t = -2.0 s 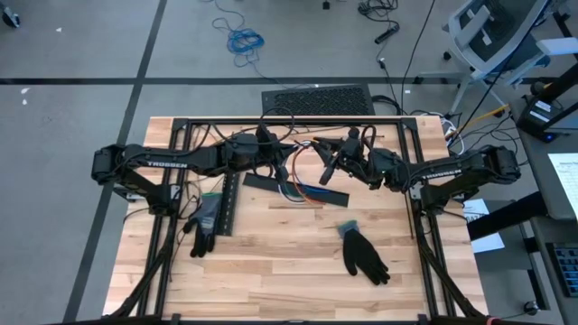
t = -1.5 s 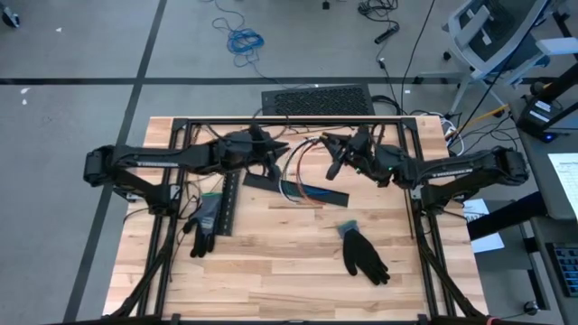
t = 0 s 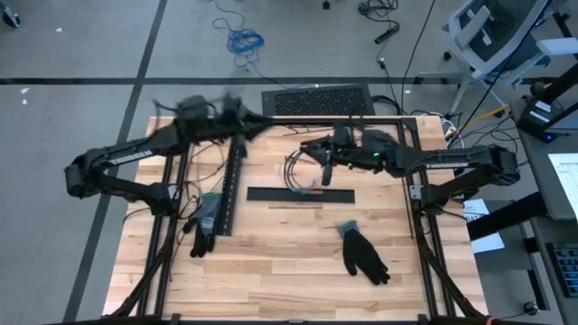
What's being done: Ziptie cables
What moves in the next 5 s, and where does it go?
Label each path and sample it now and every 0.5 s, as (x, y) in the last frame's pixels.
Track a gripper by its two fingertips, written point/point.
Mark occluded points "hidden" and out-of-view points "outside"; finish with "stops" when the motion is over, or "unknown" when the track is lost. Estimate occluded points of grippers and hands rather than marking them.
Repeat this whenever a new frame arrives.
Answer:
black zip tie: (301, 161) (295, 163) (290, 166) (291, 165) hidden hidden hidden hidden hidden hidden hidden
robot's left gripper: (277, 124)/(278, 129) (285, 147)/(285, 155) (292, 147)/(293, 156) (298, 152)/(300, 161) (297, 151)/(298, 153) (296, 160)/(297, 161) (296, 167)/(296, 168) (297, 170)/(297, 171) (295, 174)/(295, 175) (299, 163)/(301, 169) (295, 153)/(298, 164)
robot's right gripper: (300, 148)/(301, 146) (294, 152)/(295, 150) (295, 146)/(296, 145) (295, 145)/(296, 144) (295, 145)/(296, 144) (295, 147)/(295, 146) (295, 147)/(295, 146) (295, 147)/(296, 146) (295, 146)/(296, 145) (295, 143)/(296, 141) (300, 142)/(305, 134)

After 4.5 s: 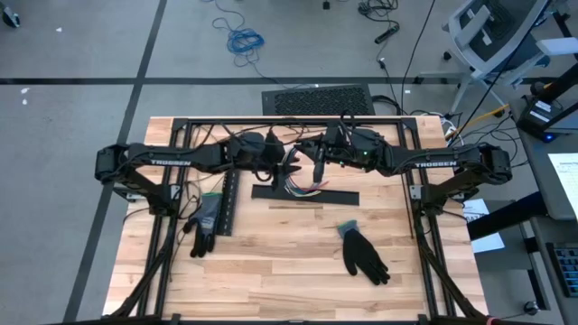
multicolored cable bundle: (296, 178) (288, 175) (281, 173) (281, 173) (281, 173) (281, 173) (281, 173) (282, 172) (286, 171) (299, 170) (307, 164)
black zip tie: hidden hidden (284, 166) (284, 166) (284, 166) (284, 166) (284, 167) (284, 168) (287, 172) (302, 171) (310, 164)
robot's left gripper: (299, 163)/(301, 169) (295, 153)/(298, 164) (259, 135)/(263, 147) (263, 172)/(265, 181) (265, 177)/(267, 186) (264, 178)/(266, 187) (263, 178)/(265, 187) (262, 178)/(264, 187) (262, 178)/(264, 187) (270, 174)/(272, 183) (272, 167)/(275, 176)
robot's right gripper: (295, 143)/(296, 141) (300, 142)/(305, 134) (325, 144)/(331, 134) (317, 181)/(320, 171) (298, 196)/(300, 183) (294, 194)/(296, 182) (295, 192)/(296, 184) (291, 188)/(291, 187) (293, 184)/(293, 183) (325, 184)/(325, 184) (341, 170)/(341, 170)

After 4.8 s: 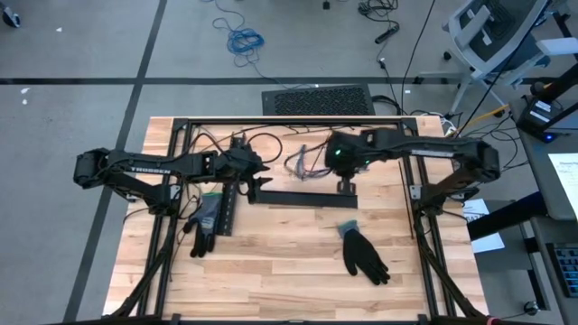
multicolored cable bundle: (308, 167) (306, 160) (304, 153) (305, 153) (303, 155) (303, 159) (302, 158) (297, 155) stops
black zip tie: (312, 167) (308, 158) (305, 150) (306, 151) (304, 151) (304, 152) (303, 153) hidden hidden hidden hidden
robot's left gripper: (270, 171)/(272, 180) (273, 165)/(276, 174) (272, 162)/(275, 170) (272, 162)/(275, 170) (281, 144)/(285, 153) (290, 151)/(293, 162) (294, 150)/(297, 161) (297, 146)/(301, 158) (300, 141)/(303, 153) (299, 147)/(302, 158) (299, 151)/(303, 162)
robot's right gripper: (335, 171)/(335, 171) (345, 170)/(345, 170) (322, 146)/(322, 146) (330, 151)/(330, 151) (323, 150)/(323, 150) (319, 149)/(319, 149) (318, 150)/(318, 150) (314, 149)/(314, 149) stops

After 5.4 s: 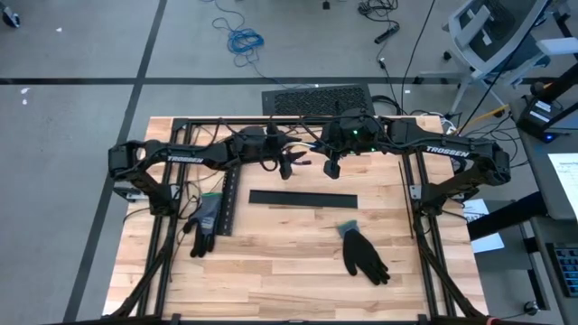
multicolored cable bundle: (294, 151) (294, 148) (295, 149) (294, 149) (296, 151) (297, 152) (298, 153) (297, 153) (304, 157) (297, 153) (303, 172)
black zip tie: hidden hidden hidden hidden hidden hidden hidden (294, 150) (304, 153) (297, 149) (304, 167)
robot's left gripper: (302, 142)/(306, 153) (300, 137)/(302, 139) (299, 141)/(299, 142) (298, 148)/(299, 148) (300, 152)/(300, 152) (302, 156)/(302, 157) (305, 154)/(305, 155) (302, 145)/(306, 154) (284, 140)/(289, 151) (268, 131)/(274, 143) (265, 136)/(270, 148)
robot's right gripper: (311, 147)/(311, 147) (311, 147)/(311, 147) (311, 147)/(311, 147) (311, 145)/(311, 145) (311, 145)/(311, 145) (311, 145)/(311, 145) (311, 144)/(311, 144) (311, 144)/(311, 144) (317, 149)/(317, 149) (308, 142)/(308, 140) (322, 178)/(322, 169)

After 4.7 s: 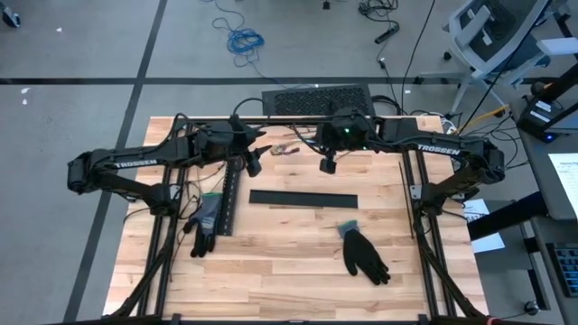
multicolored cable bundle: (288, 148) (313, 189) stops
black zip tie: (289, 144) (313, 182) (317, 180) (317, 180) (317, 180) (317, 180) (317, 180) (316, 179) (315, 179) (315, 176) (317, 171)
robot's left gripper: (266, 134)/(271, 146) (264, 137)/(270, 149) (290, 171)/(292, 182) (301, 167)/(302, 179) (288, 155)/(290, 166) (284, 158)/(286, 169) (284, 158)/(286, 169) (284, 158)/(286, 169) (284, 158)/(286, 169) (285, 159)/(286, 168) (303, 152)/(304, 160)
robot's right gripper: (309, 143)/(309, 142) (331, 191)/(332, 178) (353, 150)/(361, 139) (343, 173)/(350, 166) (337, 178)/(344, 178) (335, 177)/(343, 178) (330, 177)/(337, 178) (330, 174)/(333, 174) (330, 173)/(331, 173) (327, 171)/(327, 171) (328, 163)/(328, 163)

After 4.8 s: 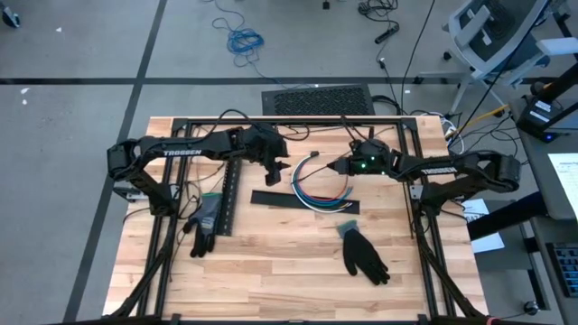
black zip tie: (317, 172) (318, 170) (318, 169) (319, 168) (319, 168) (318, 169) (314, 172) (320, 168) (322, 158) stops
robot's left gripper: (289, 158)/(290, 167) (306, 164)/(306, 174) (306, 171)/(306, 183) (315, 168)/(316, 179) (313, 174)/(314, 174) (311, 178)/(311, 178) (305, 181)/(305, 182) (318, 172)/(318, 172) (319, 162)/(319, 163) (319, 157)/(320, 161) (325, 153)/(326, 157)
robot's right gripper: (328, 164)/(328, 164) (328, 163)/(328, 163) (327, 163)/(327, 163) (327, 162)/(327, 162) (327, 162)/(327, 162) (326, 158)/(326, 158) (327, 147)/(327, 147) (346, 162)/(346, 162) (340, 178)/(341, 177) (328, 173)/(332, 171) (328, 175)/(332, 173)

